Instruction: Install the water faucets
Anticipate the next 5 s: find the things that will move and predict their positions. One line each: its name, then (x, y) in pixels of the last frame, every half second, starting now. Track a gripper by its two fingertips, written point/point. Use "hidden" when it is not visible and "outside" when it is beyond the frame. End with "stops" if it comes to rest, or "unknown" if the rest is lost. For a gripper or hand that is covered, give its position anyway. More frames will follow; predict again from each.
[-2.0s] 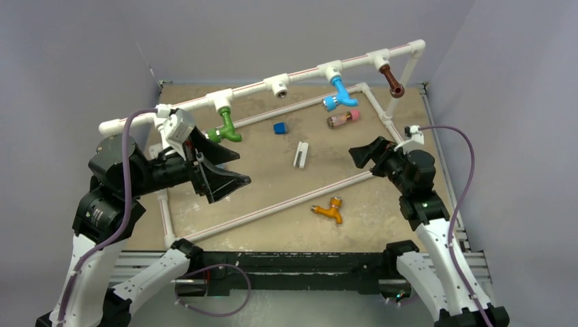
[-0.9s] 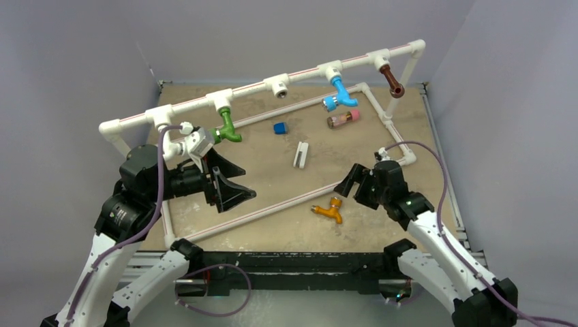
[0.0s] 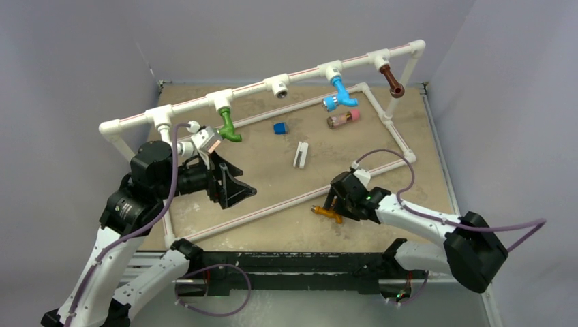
orange faucet: (331, 211) (327, 213) (324, 221) (321, 229) (321, 229) (321, 229) (321, 229) (320, 230) (317, 232) (316, 232) (322, 226)
robot's left gripper: (245, 171)/(256, 188) (244, 171)/(257, 187) (244, 180)/(257, 192) (244, 185)/(256, 196) (241, 188)/(254, 199) (240, 189)/(253, 201) (241, 190)/(253, 203) stops
robot's right gripper: (326, 205)/(345, 212) (327, 205)/(334, 208) (322, 203)/(322, 203) (316, 200)/(322, 201) (307, 215)/(321, 214) (297, 227)/(315, 222) (298, 225)/(318, 218) (301, 224)/(322, 218) (300, 223)/(315, 219) (303, 221)/(315, 219) (316, 209)/(327, 212)

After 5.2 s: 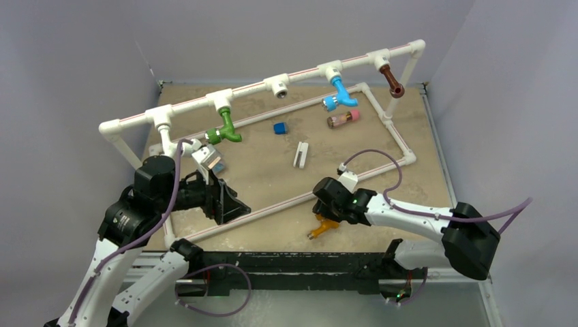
orange faucet: (323, 224) (321, 224) (319, 225) (319, 225) (319, 225) (317, 226) (305, 218) (287, 210) (279, 201) (275, 201) (272, 203)
robot's left gripper: (239, 192)/(251, 207) (239, 193)/(251, 207) (239, 194)/(251, 208) (240, 194)/(252, 207) (241, 193)/(254, 206) (242, 195)/(254, 208) (250, 201)/(259, 213) (257, 211)/(264, 218) (258, 208)/(268, 211) (260, 206)/(269, 206) (261, 205)/(266, 205)
robot's right gripper: (315, 208)/(326, 212) (313, 207)/(328, 214) (308, 204)/(327, 206) (305, 218)/(323, 214) (309, 220)/(326, 216) (310, 219)/(321, 217) (298, 210)/(308, 210) (281, 201)/(290, 200) (270, 191)/(280, 192) (266, 192)/(276, 193) (263, 194)/(273, 196)

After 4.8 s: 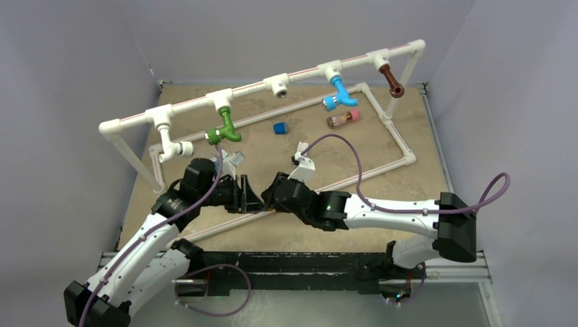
robot's right gripper: (264, 194)/(274, 195) (263, 194)/(274, 196) (264, 195)/(274, 197) (262, 192)/(272, 195) (261, 192)/(271, 196) (271, 188)/(291, 195) (286, 196)/(302, 191) (294, 207)/(306, 192) (281, 218)/(285, 203) (272, 218)/(275, 205) (272, 215)/(274, 205)

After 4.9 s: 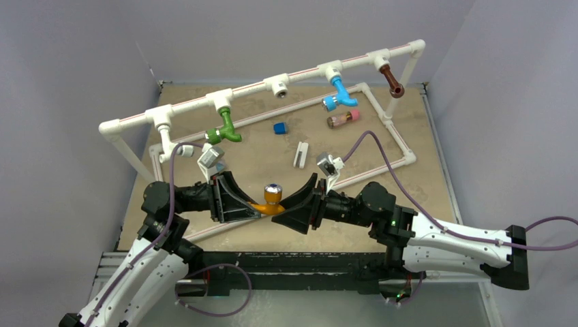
orange faucet: (271, 204) (271, 202) (274, 197) (293, 174) (311, 145) (304, 138) (297, 137) (298, 126) (299, 114) (293, 111) (290, 111)
robot's left gripper: (262, 209)/(260, 212) (262, 207)/(260, 211) (265, 201)/(262, 206) (260, 173)/(261, 185) (249, 101)/(256, 107) (219, 54)/(221, 54) (192, 54)/(194, 54) (193, 65)/(195, 65) stops
robot's right gripper: (272, 217)/(274, 205) (273, 210)/(273, 208) (275, 205)/(276, 202) (294, 184)/(296, 181) (317, 149)/(320, 147) (307, 146)/(311, 145) (299, 148)/(303, 146) (297, 138)/(301, 137) (303, 120)/(308, 118) (294, 122)/(298, 120) (291, 120)/(296, 118)

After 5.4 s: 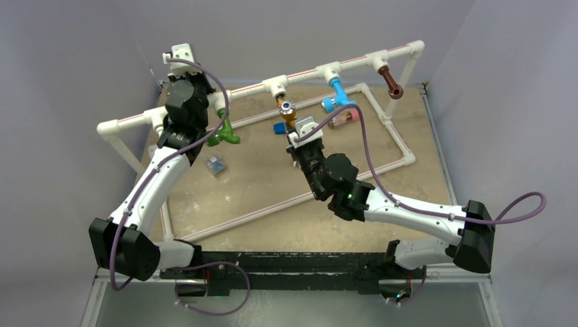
orange faucet: (286, 111) (286, 111) (286, 108) (283, 109) (281, 109) (278, 109) (276, 107) (278, 102) stops
white pipe frame with faucets: (259, 138) (259, 138) (258, 138) (258, 138) (257, 138) (256, 137) (255, 136) (252, 134) (250, 133) stops
robot's right gripper: (290, 120)/(294, 118) (291, 119)/(295, 118) (291, 117)/(295, 115) (289, 116)/(293, 114) (288, 117)/(291, 115) (285, 117)/(288, 114) (283, 115)/(286, 112) (284, 110)/(288, 107) (282, 109)/(287, 108) (279, 108)/(283, 108) (277, 107)/(280, 108)

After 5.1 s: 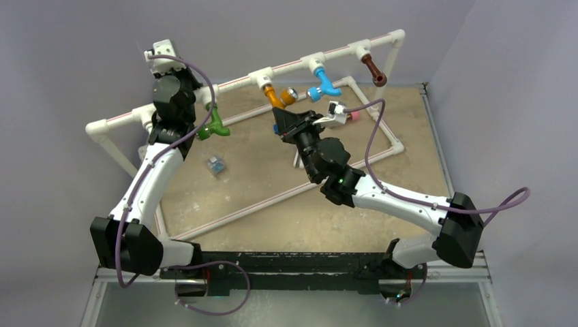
robot's right gripper: (277, 107)/(280, 107) (276, 107)/(278, 109) (276, 108)/(276, 110) (276, 107)/(276, 111) (273, 105)/(273, 116) (277, 104)/(281, 118) (296, 118)/(316, 116) (303, 133)/(328, 108) (301, 133)/(316, 109) (287, 125)/(293, 109) (275, 120)/(280, 104)

